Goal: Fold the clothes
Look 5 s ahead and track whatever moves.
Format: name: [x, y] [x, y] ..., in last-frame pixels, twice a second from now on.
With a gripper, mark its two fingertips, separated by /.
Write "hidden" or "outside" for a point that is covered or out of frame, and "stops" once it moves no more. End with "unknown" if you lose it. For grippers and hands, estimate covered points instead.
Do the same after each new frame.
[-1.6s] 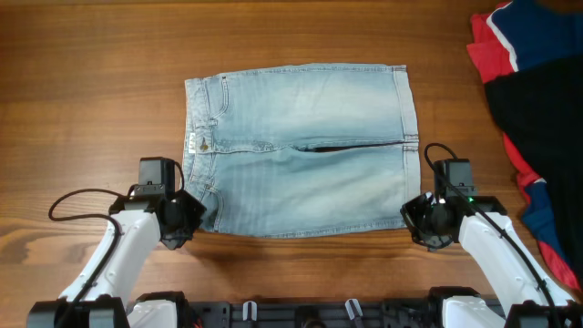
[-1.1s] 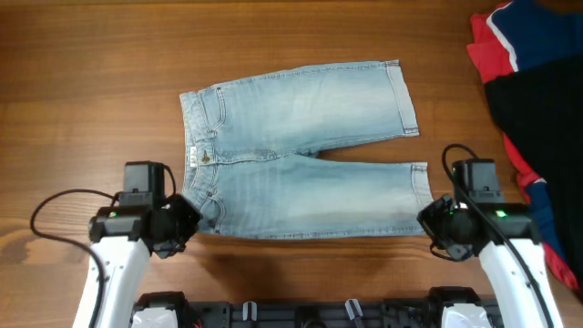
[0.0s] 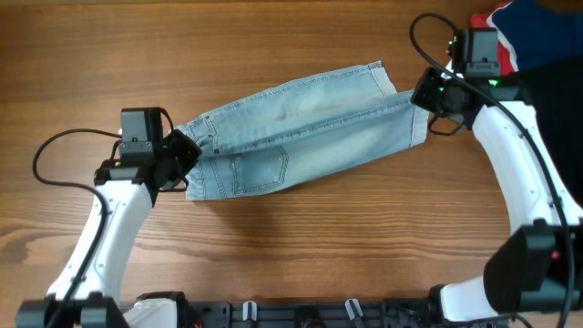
light blue denim shorts: [300, 137] [295, 133] [290, 129] [286, 127] [284, 128] [285, 129] [286, 131] [296, 139] [306, 169] stops
robot's left gripper: [191, 153]/[192, 153] [187, 155]/[187, 154] [180, 150]/[181, 149] [156, 172]/[178, 135] [129, 149]/[145, 108] [199, 151]/[207, 145] [172, 148]/[183, 139] [175, 182]/[191, 169] [170, 197]/[190, 181] [203, 168]/[221, 158] [288, 169]/[304, 171]
robot's right gripper: [424, 94]/[426, 94] [411, 78]/[412, 79] [401, 77]/[402, 78] [376, 50]/[414, 66] [394, 81]/[425, 90] [377, 95]/[408, 104] [400, 127]/[401, 127] [413, 154]/[414, 154] [427, 188]/[428, 188] [416, 142]/[422, 144] [394, 176]/[395, 176]

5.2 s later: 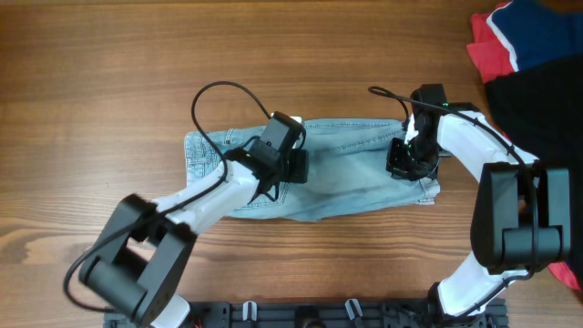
light blue denim shorts: [306, 169] [308, 167] [308, 168] [306, 174] [305, 179] [303, 176] [303, 176] [303, 176] [301, 169] [297, 162] [289, 154]
robot's left gripper: [295, 163]/[309, 165] [282, 116]/[303, 116] [233, 158]/[255, 155] [219, 190]/[238, 186] [218, 190]/[238, 185] [218, 191]/[239, 186] [199, 177]/[238, 167] [164, 195]/[200, 171] [196, 200]/[218, 184] [204, 175]/[205, 174] [189, 144]/[190, 143]
robot's right gripper: [394, 176]/[395, 176] [394, 176]/[395, 176] [396, 140]/[396, 140] [369, 138]/[369, 138] [341, 143]/[341, 143] [362, 115]/[372, 118] [385, 113]/[403, 116] [383, 125]/[404, 128] [383, 126]/[404, 129] [383, 130]/[404, 134] [330, 151]/[330, 151]

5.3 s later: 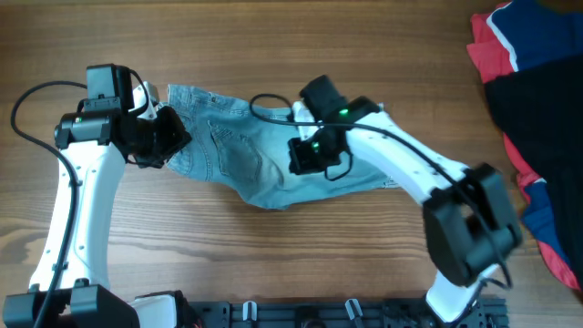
light blue denim shorts: [280, 150] [266, 155] [265, 163] [279, 166] [289, 167] [290, 169] [288, 172] [288, 180] [289, 183] stops
robot's left gripper: [187, 139]/[188, 138] [184, 123]/[185, 122] [197, 130]/[197, 129] [226, 134]/[227, 134] [254, 135]/[255, 135] [272, 143]/[273, 143] [281, 142]/[282, 142] [275, 144]/[291, 139] [262, 149]/[282, 144] [245, 152]/[264, 147] [250, 168]/[266, 165]
robot's right gripper: [290, 171]/[290, 171] [239, 197]/[240, 197] [282, 164]/[282, 164] [351, 186]/[351, 186] [351, 188]/[351, 188] [350, 189]/[350, 189] [340, 192]/[340, 192] [338, 193]/[338, 193] [368, 192]/[369, 193] [340, 189]/[340, 188] [334, 220]/[334, 220]

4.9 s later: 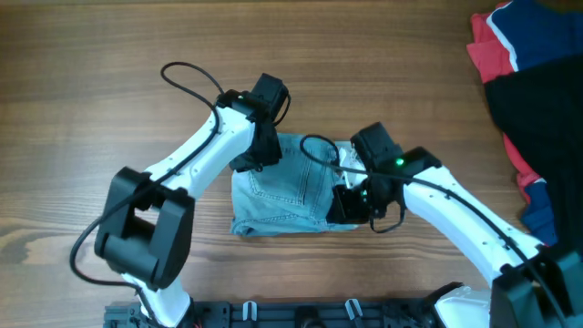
light blue denim shorts: [291, 185] [293, 188] [307, 181] [312, 178] [312, 178] [312, 178] [304, 177] [242, 175] [180, 172] [162, 171] [158, 165]
robot's left gripper: [250, 165]/[267, 161] [248, 183]/[262, 180] [250, 201]/[265, 196] [243, 139]/[281, 139] [277, 148]/[307, 157] [355, 204]/[373, 225] [359, 176]/[375, 192] [272, 157]/[286, 160] [200, 153]/[218, 150] [191, 180]/[210, 173] [198, 192]/[211, 185]
robot's right gripper: [329, 220]/[329, 220] [340, 213]/[340, 213] [364, 161]/[365, 161] [386, 150]/[394, 152] [404, 159]/[413, 163] [459, 164]/[467, 171] [454, 173]/[462, 179] [454, 175]/[462, 181] stops

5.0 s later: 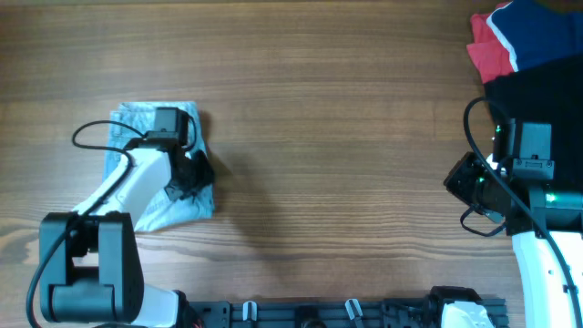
light blue denim shorts: [158, 165] [93, 146] [83, 148] [81, 146] [78, 144] [71, 134] [64, 131] stops
robot's left gripper: [197, 188]/[210, 181] [136, 164]/[148, 152] [155, 181]/[172, 167] [146, 203]/[163, 190] [119, 195]/[136, 180] [103, 172]/[116, 157] [89, 176]/[103, 158] [115, 147]/[141, 124] [201, 155]/[243, 143] [191, 205]/[232, 196] [165, 202]/[210, 190]
robot's right gripper: [454, 178]/[462, 184] [454, 181]/[461, 187] [453, 182]/[461, 188] [453, 182]/[461, 188] [453, 182]/[461, 188] [453, 184]/[461, 190] [453, 185]/[461, 191] [436, 167]/[465, 185] [399, 156]/[422, 162] [422, 174]/[423, 174] [460, 192]/[460, 193]

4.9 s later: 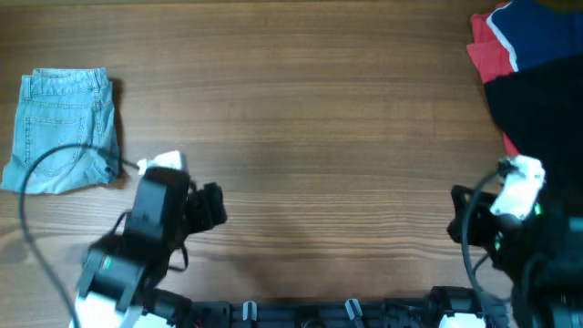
robot's left gripper: [177, 201]/[219, 191] [136, 224]/[179, 196] [164, 168]/[215, 163] [114, 172]/[165, 152] [165, 155]/[213, 159] [145, 172]/[192, 173] stops
robot's right gripper: [455, 188]/[455, 188] [450, 201]/[450, 201] [453, 178]/[454, 178] [453, 175]/[455, 176] [453, 175]/[456, 176] [456, 187]/[461, 189] [442, 180]/[483, 202] [438, 170]/[485, 178] [401, 179]/[447, 164] [397, 174]/[444, 164] [398, 175]/[447, 163]

